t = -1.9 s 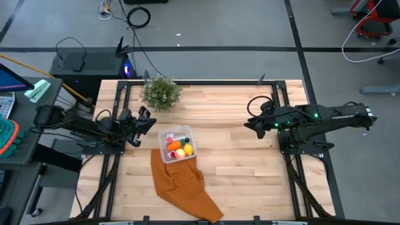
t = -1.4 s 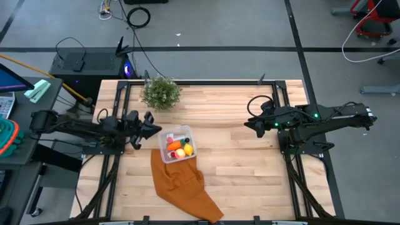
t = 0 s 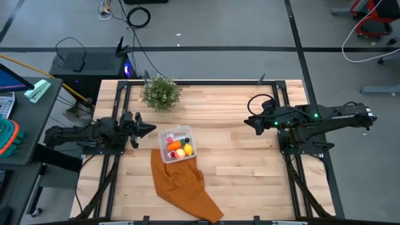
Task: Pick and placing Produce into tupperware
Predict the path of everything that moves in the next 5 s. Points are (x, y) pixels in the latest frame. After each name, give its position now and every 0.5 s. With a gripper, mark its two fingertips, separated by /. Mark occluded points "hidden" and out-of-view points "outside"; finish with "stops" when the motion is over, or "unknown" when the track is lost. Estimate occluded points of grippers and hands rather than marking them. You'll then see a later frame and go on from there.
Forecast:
robot's right gripper: (245, 121)/(248, 118) (247, 120)/(249, 117) (271, 107)/(271, 106) (285, 104)/(285, 104) (268, 120)/(268, 120) (259, 130)/(259, 130) (254, 133)/(254, 133) (248, 125)/(248, 125) (248, 129)/(248, 129) stops

